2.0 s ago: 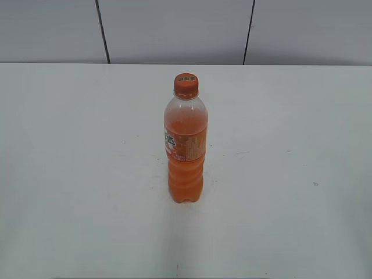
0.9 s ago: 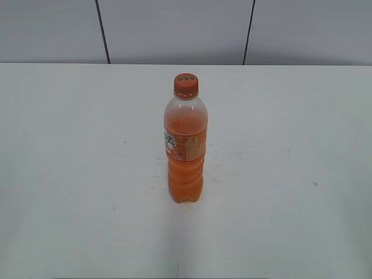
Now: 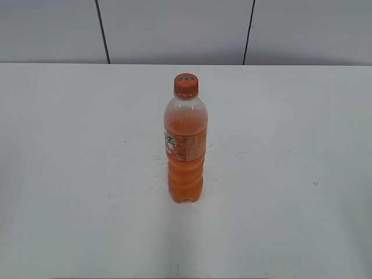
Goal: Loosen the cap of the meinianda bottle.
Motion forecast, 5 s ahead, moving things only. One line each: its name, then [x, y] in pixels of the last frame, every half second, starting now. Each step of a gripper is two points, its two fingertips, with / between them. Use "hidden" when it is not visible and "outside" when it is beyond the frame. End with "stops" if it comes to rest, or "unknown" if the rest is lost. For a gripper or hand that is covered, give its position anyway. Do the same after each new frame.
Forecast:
robot's left gripper: outside outside [2, 71]/[22, 80] [89, 123]/[94, 139] [149, 155]/[150, 180] [182, 153]/[183, 180] [191, 151]/[194, 176] [191, 155]/[194, 174] stops
robot's right gripper: outside outside outside outside outside outside outside outside outside [349, 28]/outside [199, 60]/[222, 56]

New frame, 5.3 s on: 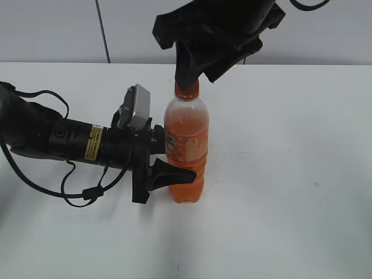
robot's right gripper: [182, 81]/[204, 75] [170, 77]/[192, 72] [175, 89]/[197, 83] [177, 88]/[194, 83] [188, 94]/[184, 78] [189, 97]/[185, 70] [180, 71]/[214, 59] [172, 80]/[204, 74] [176, 83]/[201, 77] [176, 87]/[193, 83] [184, 91]/[189, 77]

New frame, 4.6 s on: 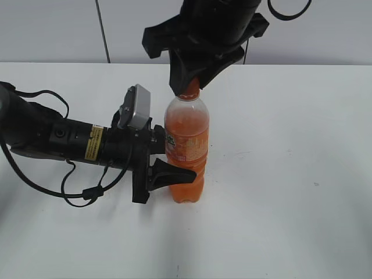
robot's right gripper: [177, 87]/[194, 82] [188, 92]/[186, 76] [189, 93]/[181, 75] [180, 68]/[196, 44] [173, 66]/[205, 61] [179, 84]/[197, 80] [184, 88]/[191, 76] [190, 82]/[186, 73] [183, 76]/[184, 53] [171, 63]/[201, 54] [169, 86]/[197, 77]

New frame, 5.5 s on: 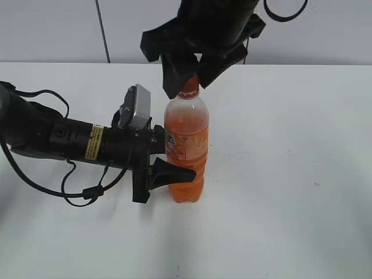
orange bottle cap: [187, 83] [187, 84] [187, 85] [187, 85] [187, 84] [187, 84] [187, 84] [188, 83] [187, 83] [186, 81] [185, 73]
robot's right gripper: [170, 90]/[196, 82] [177, 90]/[192, 83] [191, 94]/[187, 78] [195, 92]/[189, 76] [186, 78]/[193, 48] [174, 56]/[207, 50] [173, 86]/[202, 80] [177, 86]/[194, 81] [188, 91]/[186, 75] [191, 91]/[185, 75] [187, 82]/[182, 65]

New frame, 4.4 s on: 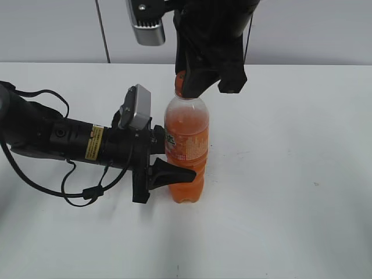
orange bottle cap: [187, 82] [186, 74] [238, 42] [302, 9] [315, 78] [311, 131] [302, 154] [296, 158] stops
robot's left gripper: [191, 156]/[193, 175] [191, 156]/[193, 174] [191, 156]/[193, 175] [191, 156]/[193, 175] [191, 156]/[193, 175] [191, 156]/[193, 175] [191, 156]/[193, 175] [191, 156]/[193, 175] [186, 155]/[188, 183] [145, 153]/[143, 180] [65, 80]/[82, 98]
robot's right gripper: [191, 91]/[185, 75] [188, 85]/[182, 68] [202, 52]/[206, 36] [290, 11]/[306, 5] [324, 67]/[339, 66] [302, 139]/[315, 139] [293, 157]/[306, 157] [287, 158]/[311, 159] [286, 156]/[315, 157] [293, 135]/[323, 136] [316, 86]/[348, 79]

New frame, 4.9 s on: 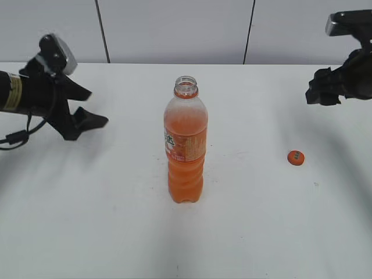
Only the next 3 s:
robot's left gripper: [86, 93]/[99, 112] outside/[1, 79] outside outside outside outside outside
robot's right gripper: [312, 97]/[344, 91] [357, 44]/outside outside outside outside outside outside

